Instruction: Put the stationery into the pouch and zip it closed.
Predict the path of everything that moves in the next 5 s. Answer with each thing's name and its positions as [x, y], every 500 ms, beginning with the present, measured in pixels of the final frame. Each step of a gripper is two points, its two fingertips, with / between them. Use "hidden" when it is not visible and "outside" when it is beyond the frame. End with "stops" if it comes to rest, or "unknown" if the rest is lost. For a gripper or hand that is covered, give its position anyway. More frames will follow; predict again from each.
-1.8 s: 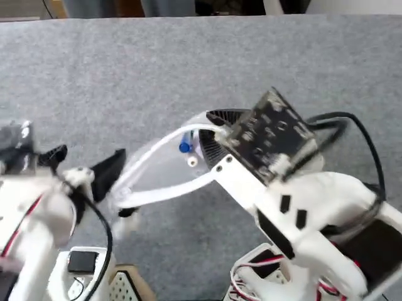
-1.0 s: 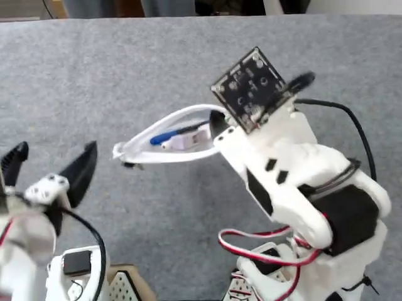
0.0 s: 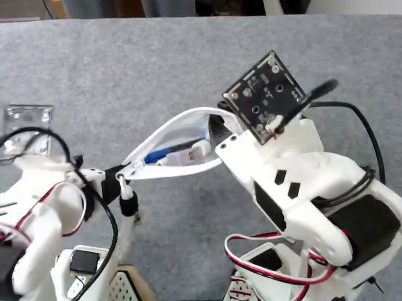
translucent white zipper pouch: [179, 147] [181, 145] [178, 139] [171, 130] [167, 131] [167, 132] [160, 137] [158, 139] [150, 145] [134, 153] [128, 156]
blue pen: [176, 149] hidden hidden [173, 138] [164, 137] [165, 140] [156, 147] [158, 149] hidden hidden [133, 158]
lilac correction pen: [185, 156] [196, 156] hidden hidden hidden [177, 144] [170, 150] [170, 149] hidden hidden [148, 163]
left gripper: [79, 156]/[130, 165] [85, 157]/[137, 170] [93, 159]/[140, 171] [104, 161]/[142, 169] [62, 150]/[123, 156] [13, 137]/[77, 129] [37, 146]/[98, 150] [58, 160]/[116, 167] [69, 158]/[125, 175] [67, 155]/[120, 171] [71, 153]/[114, 169]
right gripper: [210, 115]/[219, 103] [204, 108]/[217, 96] [198, 106]/[211, 95] [190, 108]/[200, 97] [193, 108]/[203, 98] [201, 113]/[210, 102] [192, 115]/[201, 103] [187, 113]/[195, 102] [177, 120]/[185, 108] [162, 134]/[170, 123] [158, 145]/[165, 134]

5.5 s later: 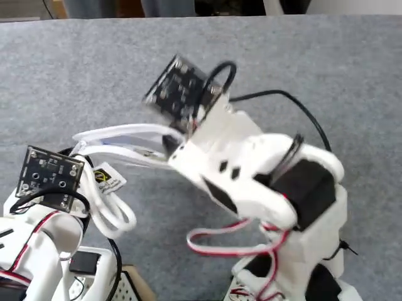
translucent white zipper pouch: [132, 147] [138, 159] [141, 163] [140, 162] [139, 162] [143, 175] [144, 191] [148, 188] [158, 178] [160, 175] [159, 174]
blue pen: [133, 147] hidden hidden hidden hidden [136, 170] [133, 178] [138, 177] [147, 169] hidden hidden
lilac correction pen: [150, 154] hidden hidden hidden hidden [152, 183] [150, 191] [151, 192] hidden hidden hidden
left gripper: [72, 149]/[88, 157] [85, 149]/[99, 157] [93, 147]/[105, 154] [94, 148]/[106, 156] [86, 146]/[107, 159] [71, 140]/[112, 171] [66, 140]/[113, 184] [75, 141]/[119, 183] [94, 139]/[131, 177] [88, 140]/[124, 173] [76, 142]/[113, 169]
right gripper: [163, 137]/[171, 126] [170, 147]/[176, 139] [169, 159]/[175, 149] [166, 157]/[173, 147] [162, 161]/[169, 151] [167, 179]/[173, 170] [169, 192]/[173, 183] [170, 188]/[174, 179] [170, 176]/[175, 167] [172, 172]/[177, 164] [175, 170]/[179, 162]

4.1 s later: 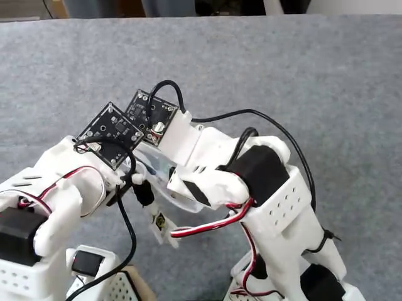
translucent white zipper pouch: [160, 176] [159, 175] [159, 174] [157, 175] [156, 177] [156, 177] [155, 178] [155, 180] [154, 182] [149, 198] [149, 203]
blue pen: [149, 168] hidden hidden hidden [144, 174] [144, 174] [144, 174] [144, 175] [144, 176] hidden hidden
lilac correction pen: hidden hidden hidden hidden [170, 188] [170, 188] [169, 189] [168, 190] [167, 191] [156, 197] [157, 201]
left gripper: [97, 139]/[133, 176] [85, 141]/[122, 172] [73, 142]/[110, 168] [35, 136]/[78, 151] [4, 127]/[59, 139] [8, 114]/[73, 121] [10, 122]/[78, 125] [11, 147]/[76, 154] [13, 172]/[73, 182] [24, 170]/[82, 223] [49, 171]/[94, 224]
right gripper: [170, 173]/[175, 165] [172, 171]/[177, 163] [175, 169]/[180, 162] [176, 170]/[180, 162] [174, 172]/[178, 164] [174, 172]/[178, 164] [173, 173]/[178, 165] [172, 174]/[177, 166] [171, 176]/[176, 167] [170, 192]/[173, 183] [171, 195]/[173, 187]

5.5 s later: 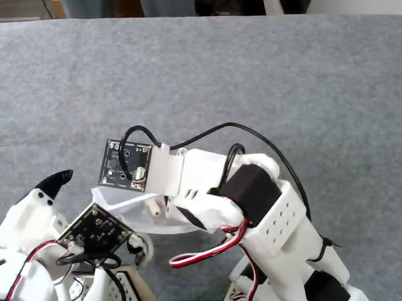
translucent white zipper pouch: [146, 211] [143, 205] [139, 199] [137, 213] [136, 223] [137, 218] [143, 201] [150, 185] [158, 178] [165, 177] [166, 186]
blue pen: hidden hidden hidden hidden hidden hidden hidden [164, 189] [173, 185] [182, 182] [178, 187]
lilac correction pen: [153, 206] hidden hidden [148, 224] [146, 223] [145, 221] hidden hidden hidden hidden hidden
left gripper: [72, 171]/[100, 212] [80, 172]/[98, 197] [87, 173]/[96, 181] [80, 166]/[86, 169] [39, 145]/[44, 151] [0, 125]/[5, 135] outside outside outside [66, 142]/[118, 149] [80, 146]/[125, 167]
right gripper: [165, 203]/[167, 194] [165, 202]/[167, 194] [164, 201]/[167, 193] [163, 211]/[165, 203] [162, 217]/[164, 209] [164, 212]/[166, 204] [167, 198]/[169, 190] [170, 185]/[172, 176] [179, 178]/[182, 170] [187, 176]/[190, 168] [185, 184]/[188, 175]

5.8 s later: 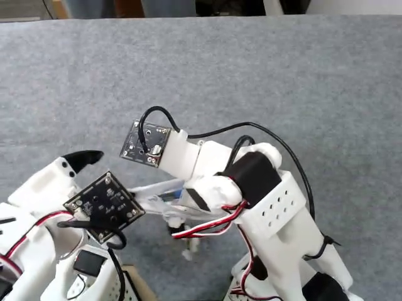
translucent white zipper pouch: [168, 201] [166, 194] [168, 180] [168, 188] [173, 199] [172, 197] [161, 183] [137, 153] [135, 153] [134, 152] [132, 153]
blue pen: [172, 195] [171, 192] [177, 184] [175, 186] hidden hidden hidden hidden hidden hidden hidden
lilac correction pen: hidden [170, 204] hidden [177, 198] [178, 201] hidden hidden hidden hidden hidden hidden
left gripper: [103, 153]/[135, 196] [88, 151]/[124, 195] [84, 153]/[120, 190] [107, 157]/[137, 196] [126, 167]/[154, 217] [132, 173]/[152, 200] [128, 173]/[140, 182] [112, 168]/[120, 176] [111, 167]/[119, 175] stops
right gripper: [182, 195]/[185, 186] [182, 191]/[185, 182] [185, 181]/[189, 173] [186, 186]/[189, 177] [186, 190]/[189, 181] [187, 191]/[189, 181] [186, 188]/[189, 174] [184, 180]/[187, 158] [160, 181]/[165, 161] [136, 183]/[143, 164] [127, 198]/[147, 170]

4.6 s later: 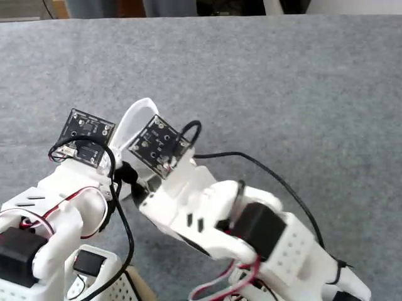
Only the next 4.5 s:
translucent white zipper pouch: [134, 152] [132, 153] [131, 154] [130, 160] [128, 163] [130, 170] [130, 173] stops
left gripper: [109, 167]/[118, 174] [108, 168]/[117, 175] [106, 169]/[116, 176] [107, 171]/[117, 177] [105, 174]/[115, 178] [106, 176]/[118, 181] stops
right gripper: [131, 183]/[139, 165] [126, 198]/[144, 170] [119, 198]/[128, 165] [121, 180]/[129, 164] [119, 177]/[125, 166] [126, 191]/[130, 172] [134, 182]/[137, 166] [141, 168]/[146, 155] [165, 149]/[170, 140] [193, 133]/[200, 127]

